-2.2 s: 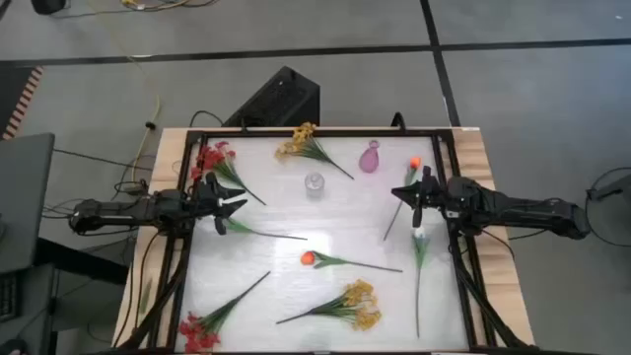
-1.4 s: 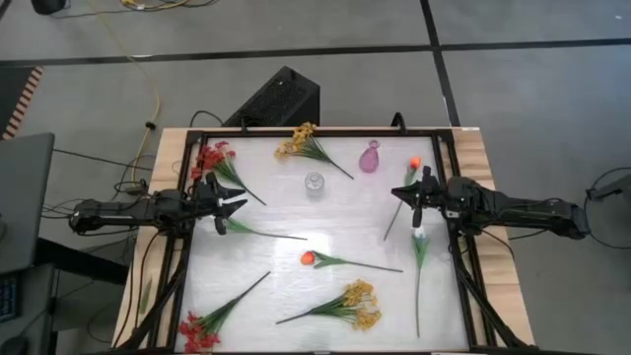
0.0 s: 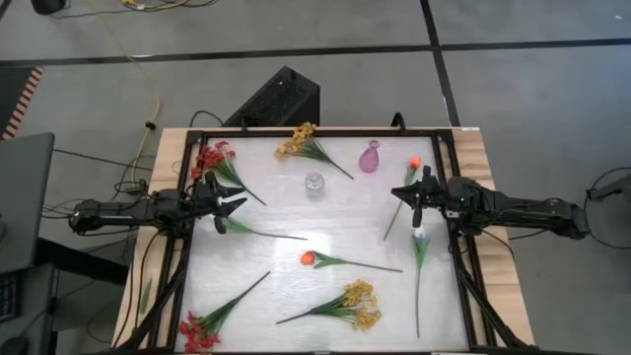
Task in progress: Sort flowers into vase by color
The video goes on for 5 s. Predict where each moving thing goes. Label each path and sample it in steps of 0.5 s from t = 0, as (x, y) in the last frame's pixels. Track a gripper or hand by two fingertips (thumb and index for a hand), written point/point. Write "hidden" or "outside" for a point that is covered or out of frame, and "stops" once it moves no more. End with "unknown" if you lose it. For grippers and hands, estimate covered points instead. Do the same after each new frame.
red flower bunch: (213, 320) (213, 320) (213, 320) (213, 320) (213, 320) (213, 320) (222, 307) (232, 294) (235, 291) stops
robot's right gripper: (391, 192)/(392, 190) (387, 192)/(387, 190) (330, 217)/(330, 214) (263, 277)/(261, 274) (244, 298)/(242, 296) (243, 299)/(239, 291) (247, 299)/(243, 289) (267, 281)/(266, 279) (277, 275)/(276, 270) (276, 285)/(273, 273) (275, 274)/(275, 274)

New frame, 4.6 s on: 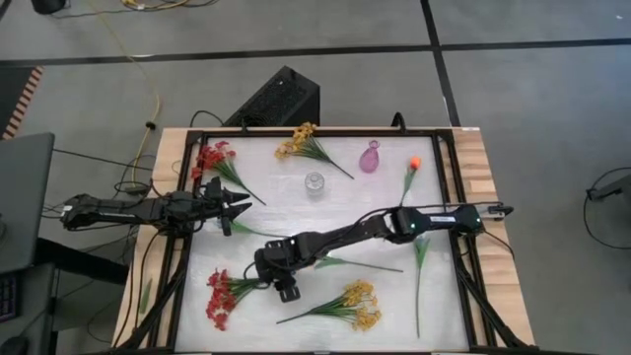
red flower bunch: (235, 293) (240, 289) (258, 233) (308, 170) (357, 107) (376, 84) (367, 91) (372, 86) (373, 81) (370, 80) (361, 87)
robot's left gripper: (250, 197)/(252, 204) (250, 197)/(252, 204) (251, 201)/(253, 208) (249, 194)/(252, 200) (245, 185)/(249, 191) stops
robot's right gripper: (275, 288)/(272, 276) (277, 273)/(277, 272) (304, 227)/(304, 226) (372, 144)/(372, 144) (375, 117)/(375, 117) (373, 117)/(374, 117) (372, 120)/(372, 120) (375, 116)/(375, 116) (379, 111)/(379, 110) (373, 113)/(373, 113) (370, 117)/(370, 117)

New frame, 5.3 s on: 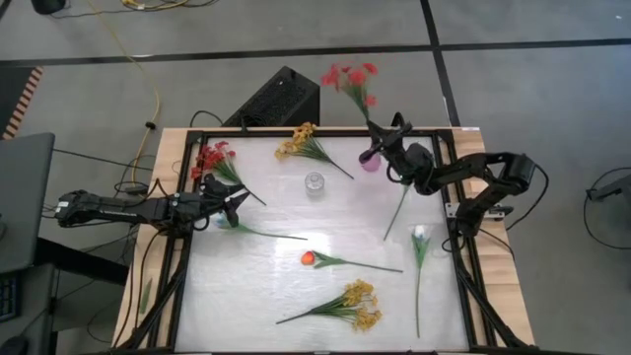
red flower bunch: (356, 94) (373, 113) (382, 124) stops
red flower bunch: (223, 169) (223, 169) (223, 169) (223, 169) (223, 169) (223, 168) (223, 167) (223, 159) (229, 135) (245, 155) (245, 155)
robot's left gripper: (245, 187)/(250, 193) (245, 187)/(250, 193) (245, 187)/(250, 193) (246, 187)/(250, 193) (245, 189)/(249, 195) (222, 178)/(228, 181) (221, 177)/(228, 180) (221, 177)/(228, 180) (249, 199)/(252, 206) (253, 208)/(254, 214) (250, 193)/(252, 200)
robot's right gripper: (366, 123)/(368, 122) (370, 128)/(379, 123) (375, 145)/(388, 139) (353, 178)/(363, 167) (277, 193)/(283, 181) (249, 196)/(255, 186) (250, 200)/(255, 191) (258, 197)/(258, 197) (266, 154)/(266, 154) (301, 155)/(302, 155) (277, 179)/(278, 178)

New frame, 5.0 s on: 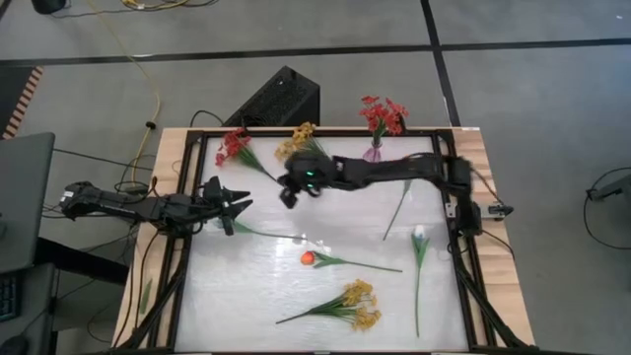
red flower bunch: (245, 155) (245, 155) (245, 155) (243, 158) (235, 133) (256, 147) (277, 162) (253, 174) (248, 175) (258, 180) (271, 185)
robot's left gripper: (250, 193)/(252, 200) (249, 192)/(251, 199) (248, 190)/(251, 197) (248, 190)/(251, 197) (248, 190)/(251, 197) (251, 196)/(252, 204) (258, 202)/(258, 211) (277, 213)/(276, 221) (282, 216)/(281, 224) (282, 219)/(282, 219) (279, 217)/(279, 217)
robot's right gripper: (277, 179)/(278, 178) (264, 176)/(266, 173) (263, 180)/(271, 170) (267, 179)/(268, 177) (268, 155)/(268, 154) (304, 157)/(304, 157) (293, 199)/(293, 198) (273, 209)/(273, 208) (271, 210)/(271, 209) (270, 217)/(269, 211) (272, 218)/(272, 207)

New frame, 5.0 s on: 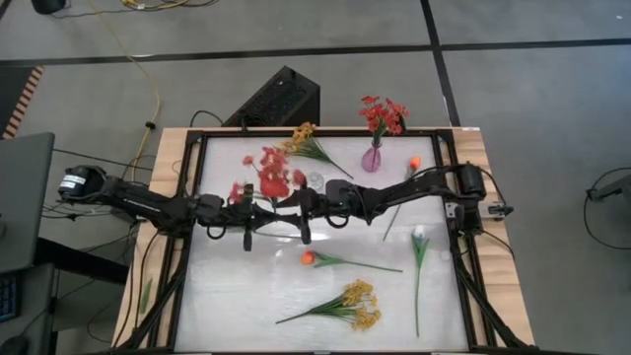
red flower bunch: (271, 185) (307, 174) (343, 163) (379, 145) (393, 128) (390, 128) (385, 128) (384, 127) (387, 127) (392, 129) (396, 131)
human hand on the left: outside outside (582, 184)/(573, 192) (524, 115)/(520, 124) (455, 68)/(457, 80) outside outside outside outside outside outside
robot's right gripper: (272, 218)/(272, 207) (272, 212)/(272, 208) (311, 199)/(312, 199) (378, 154)/(379, 153) (378, 136)/(379, 135) (379, 137)/(380, 136) (378, 133)/(379, 133) (375, 138)/(375, 138) (376, 141)/(377, 140) (373, 143)/(379, 140) (375, 159)/(384, 151)

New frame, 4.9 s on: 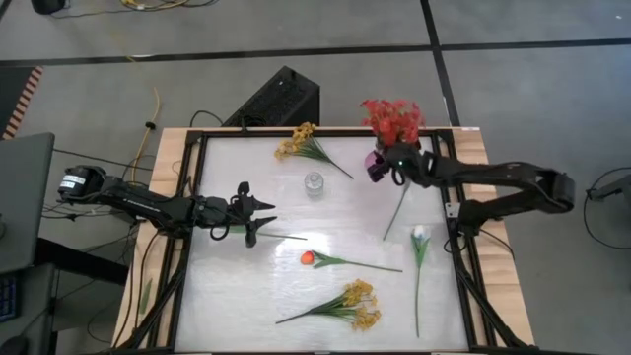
red flower bunch: (395, 130) (399, 134) (409, 139) (410, 139) (407, 136) (406, 131) stops
robot's right gripper: (373, 154)/(382, 147) (380, 163)/(388, 156) (391, 182)/(398, 175) (401, 163)/(410, 156) (400, 144)/(405, 141) (390, 148)/(391, 148) (391, 165)/(395, 161) (407, 201)/(416, 197) (402, 196)/(412, 194) (397, 196)/(408, 194) (412, 198)/(412, 198)

